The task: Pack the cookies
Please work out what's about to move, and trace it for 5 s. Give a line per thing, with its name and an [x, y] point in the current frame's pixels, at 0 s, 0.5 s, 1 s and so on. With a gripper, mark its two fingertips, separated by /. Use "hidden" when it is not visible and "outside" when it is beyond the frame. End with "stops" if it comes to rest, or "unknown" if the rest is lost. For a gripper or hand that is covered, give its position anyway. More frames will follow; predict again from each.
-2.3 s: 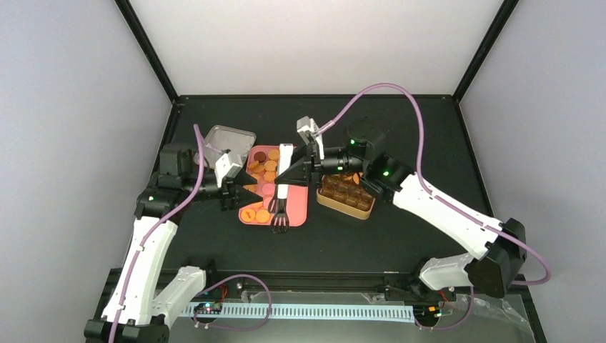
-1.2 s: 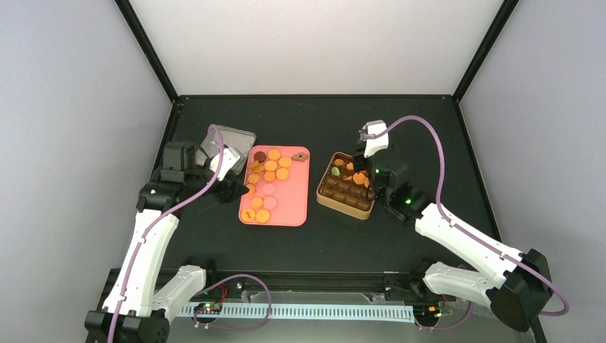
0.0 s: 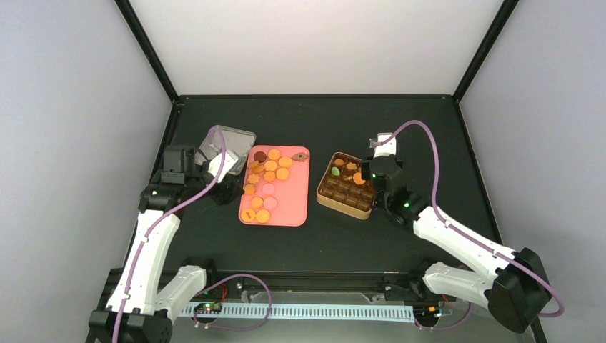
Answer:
white-handled tongs: [372, 174] [367, 159] [365, 167] [364, 167] [362, 162] [364, 160] [371, 159] [377, 158] [381, 158] stops
robot's right gripper: [374, 144]/[381, 144] [365, 121]/[373, 120] [358, 135]/[365, 134] [368, 137]/[376, 137] [356, 128]/[363, 127] [365, 134]/[372, 134] [368, 130]/[376, 130] [378, 127]/[386, 127] [387, 126]/[394, 127] [382, 128]/[392, 129] [390, 126]/[398, 128]

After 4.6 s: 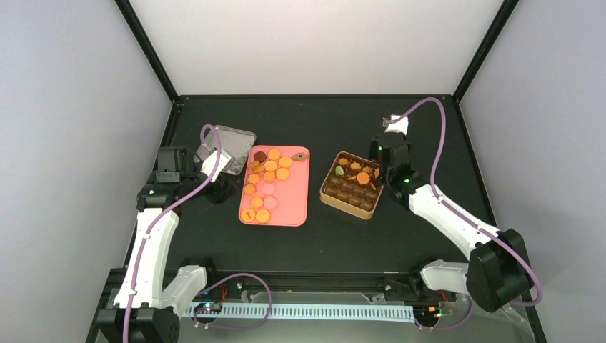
white-handled tongs: [382, 157] [386, 158] [380, 157] [323, 159] [295, 161] [296, 166] [303, 172] [288, 174] [282, 176] stops
pink tray: [275, 186] [275, 186] [275, 186] [275, 186] [275, 186] [277, 193] [282, 207] stops
orange flower cookie: [270, 176] [270, 176] [270, 176] [270, 176] [270, 176] [275, 183] [284, 196] stops
orange leaf cookie: [254, 165] [254, 165] [254, 165] [254, 165] [254, 165] [261, 170] [274, 178] stops
orange scalloped cookie: [258, 170] [258, 170] [258, 170] [258, 170] [258, 170] [264, 175] [276, 184] stops
round orange cookie: [253, 178] [253, 178] [253, 178] [253, 178] [253, 178] [258, 183] [267, 191] stops
robot's left gripper: [229, 167]/[242, 179] [229, 167]/[242, 179] [228, 166]/[241, 179] [235, 174]/[244, 182] [243, 180]/[248, 183] [250, 188]/[251, 188] [256, 195]/[257, 196] [250, 190]/[255, 194] [226, 182]/[232, 188] stops
robot's right gripper: [383, 128]/[392, 129] [392, 126]/[400, 127] [378, 128]/[385, 128] [309, 128]/[317, 126] [289, 140]/[296, 137] [293, 144]/[301, 141] [299, 149]/[308, 145] [283, 153]/[292, 148] [273, 157]/[282, 152] [272, 164]/[281, 159] [271, 160]/[277, 155]

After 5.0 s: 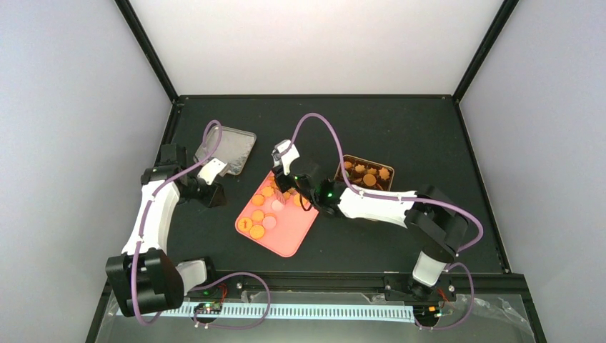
white-handled tongs: [278, 178] [288, 161] [328, 162] [344, 163] [344, 163] [343, 162] [343, 162] [344, 163] [345, 163] [344, 162] [309, 158]
orange flower cookie: [283, 196] [283, 177] [322, 177] [338, 178] [339, 179] [340, 181] [341, 183] [341, 184] [341, 184] [341, 184] hidden
robot's right gripper: [271, 160]/[277, 155] [284, 140]/[292, 136] [343, 140]/[351, 139] [344, 141]/[352, 140] [342, 141]/[352, 139] [343, 138]/[350, 136] [341, 139]/[349, 137] [343, 145]/[350, 143] [345, 138]/[352, 137] [342, 138]/[349, 137] [305, 135]/[313, 132]

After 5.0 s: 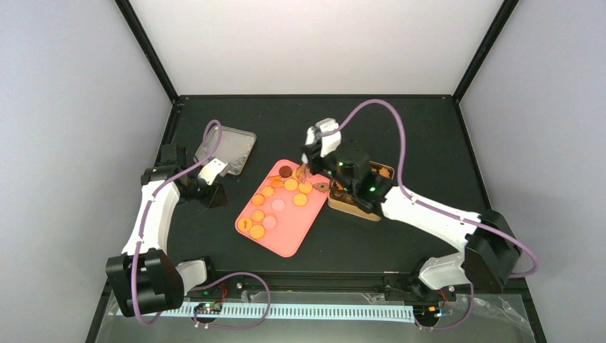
white-handled tongs: [307, 157] [294, 176] [280, 168] [266, 159] [268, 157] [270, 156] [266, 159] [271, 160] [274, 162] [293, 157] [306, 176]
orange leaf cookie: [275, 178] [275, 178] [275, 178] [275, 178] [274, 178] [273, 177] [275, 176] [276, 177] [276, 179] [291, 174] [306, 196]
orange scalloped cookie: [276, 184] [276, 184] [276, 184] [276, 184] [276, 184] [276, 184] [277, 182] [275, 184] [276, 182] [293, 177] [307, 201]
robot's right gripper: [302, 137]/[309, 133] [286, 157]/[294, 152] [259, 137]/[268, 131] [257, 142]/[265, 137] [257, 141]/[262, 137] [261, 135]/[265, 132] [257, 138]/[265, 132] [260, 144]/[268, 138] [265, 143]/[272, 138] [287, 135]/[294, 131] [299, 158]/[306, 155]

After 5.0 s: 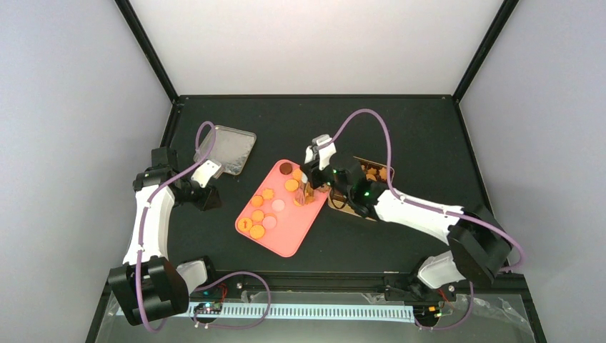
white-handled tongs: [307, 176] [303, 179] [310, 172] [352, 162] [358, 163] [352, 163] [313, 181] [307, 186] [306, 190] [315, 181] [347, 161]
orange leaf cookie: [306, 196] [305, 197] [309, 188] [344, 177] [354, 188] [354, 189] hidden hidden hidden hidden [354, 189]
orange scalloped cookie: [307, 200] [309, 209] [309, 209] [309, 209] [309, 209] [309, 209] [309, 209] [309, 209] [309, 209] [316, 202] [342, 178]
robot's right gripper: [300, 156]/[307, 153] [297, 159]/[304, 156] [305, 151]/[312, 148] [352, 136]/[360, 135] [358, 142]/[370, 140] [352, 142]/[360, 140] [307, 162]/[315, 158] [301, 166]/[310, 162] [297, 173]/[306, 168] [305, 166]/[312, 163] [360, 136]/[368, 136]

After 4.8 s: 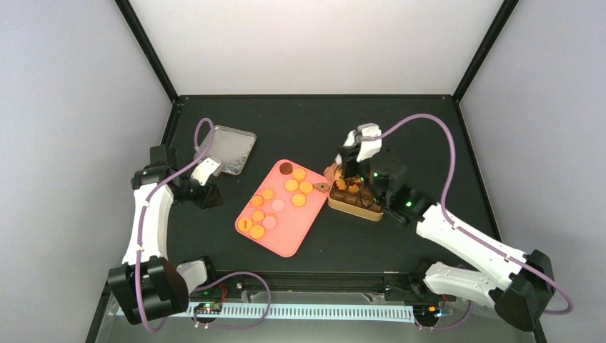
white-handled tongs: [340, 158] [358, 165] [368, 168] [363, 166] [328, 165] [270, 171] [258, 173] [274, 174] [314, 173] [353, 171] [377, 171]
orange scalloped cookie: [333, 174] [354, 184] [366, 191] [366, 192] [366, 192] hidden hidden hidden hidden hidden [366, 192]
round orange cookie: [268, 194] [268, 194] [268, 194] [268, 194] [268, 194] [268, 194] [268, 194] [279, 193] [313, 192] [348, 190] [369, 190]
robot's left gripper: [220, 184]/[228, 190] [220, 184]/[228, 191] [220, 184]/[228, 191] [220, 184]/[228, 191] [219, 185]/[227, 191] [207, 186]/[215, 191] [205, 186]/[214, 191] [206, 186]/[215, 191] [207, 186]/[215, 191] [209, 184]/[217, 190] [211, 183]/[218, 188]
robot's right gripper: [341, 137]/[349, 135] [368, 147]/[376, 147] [371, 146]/[380, 146] [369, 146]/[382, 146] [329, 137]/[340, 134] [255, 149]/[265, 143] [249, 156]/[258, 149] [254, 155]/[263, 150] [266, 153]/[273, 149] [341, 137]/[349, 136] [383, 155]/[392, 155]

